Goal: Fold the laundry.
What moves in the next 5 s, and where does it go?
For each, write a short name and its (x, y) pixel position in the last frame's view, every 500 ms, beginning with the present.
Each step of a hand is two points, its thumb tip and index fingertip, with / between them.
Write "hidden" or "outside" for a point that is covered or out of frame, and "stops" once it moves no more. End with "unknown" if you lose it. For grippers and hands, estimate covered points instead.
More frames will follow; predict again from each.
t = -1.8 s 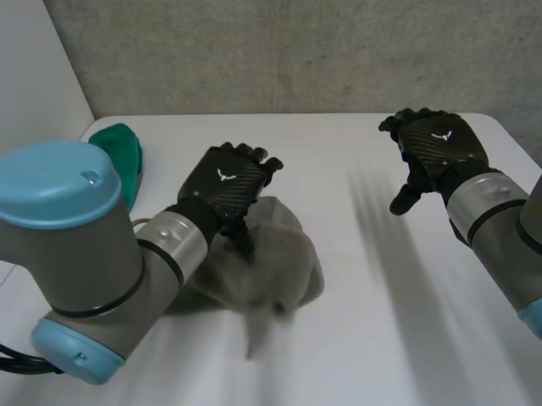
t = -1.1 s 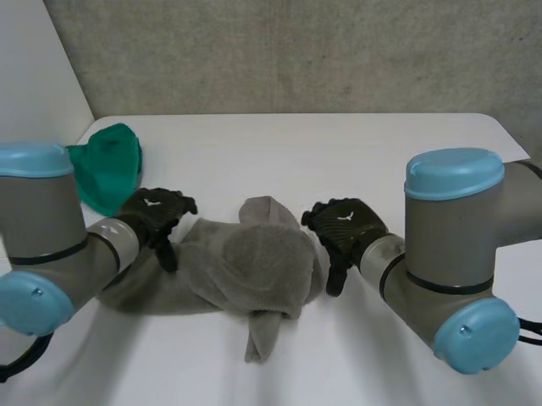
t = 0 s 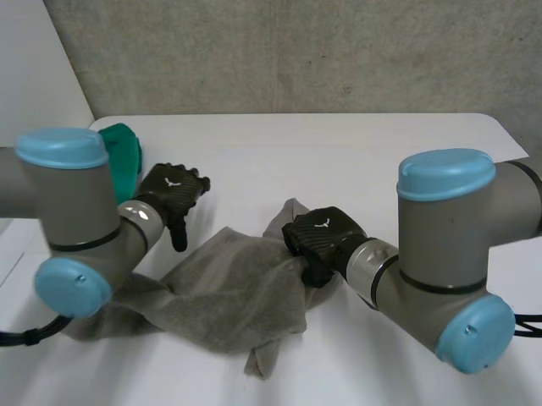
gray towel: (216, 292) (216, 294) (228, 250) (242, 219) (256, 215) (268, 252) (275, 274) (274, 268) (264, 209) (246, 86) (235, 136)
left black robot hand: (180, 248)/(207, 187) (228, 258)/(248, 232) (206, 197)/(223, 168) (189, 163)/(203, 132) (183, 167)/(196, 130) (198, 205)/(216, 153) (211, 244)/(229, 199) (215, 252)/(226, 233) (194, 175)/(203, 159) (144, 38)/(154, 17) (166, 94)/(178, 65)
right black robot hand: (308, 280)/(292, 252) (308, 286)/(281, 249) (332, 294)/(308, 236) (353, 260)/(334, 205) (375, 200)/(356, 165) (402, 222)/(376, 167) (414, 242)/(385, 185) (404, 241)/(384, 207) (416, 163)/(405, 148) (456, 22)/(447, 7) (359, 180)/(350, 131)

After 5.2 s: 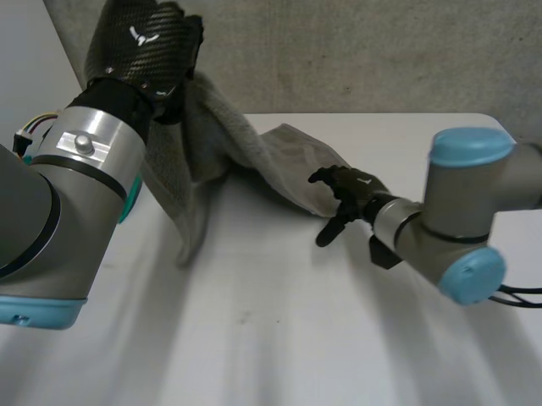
gray towel: (230, 156) (229, 154) (292, 182) (301, 66) (284, 146) (296, 220) (294, 220) (293, 217) (295, 217) (295, 230) (309, 250)
left black robot hand: (175, 117)/(188, 85) (158, 72)/(171, 41) (105, 144)/(118, 120) outside (158, 173)/(166, 151) (152, 278)/(174, 222) (130, 260)/(151, 214) (133, 257)/(143, 239) (120, 243)/(129, 226) (110, 261)/(122, 244) (98, 285)/(112, 266)
right black robot hand: (321, 243)/(311, 180) (335, 206)/(337, 184) (476, 129)/(452, 96) outside (413, 159)/(400, 135) (421, 276)/(396, 246) (419, 274)/(395, 245) (425, 272)/(403, 247) (449, 263)/(438, 245) (455, 299)/(442, 281) (501, 305)/(486, 288)

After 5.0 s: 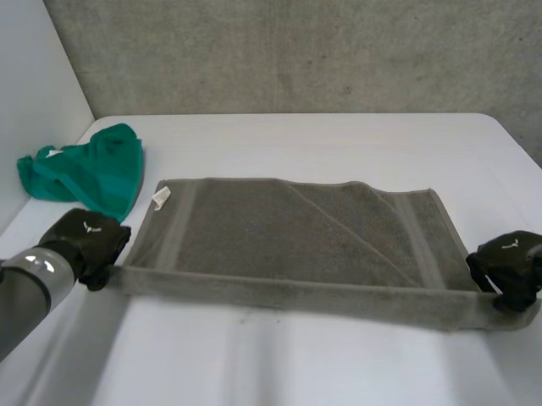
gray towel: (309, 250) (307, 255) (305, 247) (311, 252) (314, 243) (317, 236) (320, 235) (342, 238) (327, 241) (295, 246) (286, 247)
left black robot hand: (98, 285)/(112, 266) (109, 270)/(121, 250) (95, 287)/(108, 267) (124, 245)/(137, 224) (157, 209)/(171, 168) (170, 218)/(186, 159) (168, 254)/(186, 187) (165, 262)/(182, 190) (172, 245)/(190, 171) (195, 229)/(215, 154) (191, 227)/(211, 151)
right black robot hand: (501, 305)/(486, 288) (493, 327)/(462, 292) (511, 300)/(493, 277) (493, 253)/(472, 231) (462, 220)/(438, 181) (462, 223)/(443, 183) (488, 244)/(478, 220) (473, 223)/(454, 195) (367, 211)/(331, 162) (333, 249)/(299, 186) (341, 233)/(317, 186)

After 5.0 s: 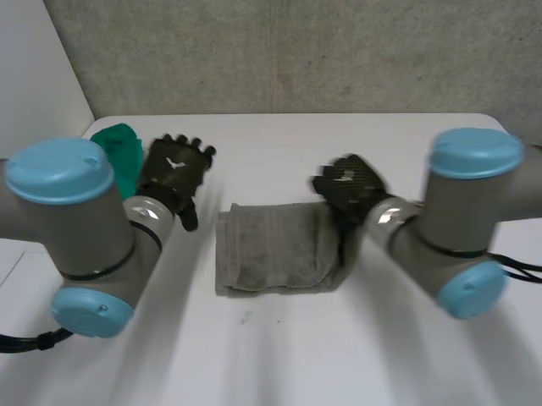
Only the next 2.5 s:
gray towel: (286, 247) (266, 247) stops
left black robot hand: (191, 227)/(211, 151) (197, 225)/(210, 146) (233, 287)/(242, 222) (203, 218)/(217, 133) (137, 178)/(136, 75) (147, 204)/(147, 107)
right black robot hand: (341, 233)/(317, 186) (268, 240)/(242, 167) (297, 279)/(282, 221) (351, 211)/(331, 133) (445, 165)/(448, 68) (337, 294)/(318, 228)

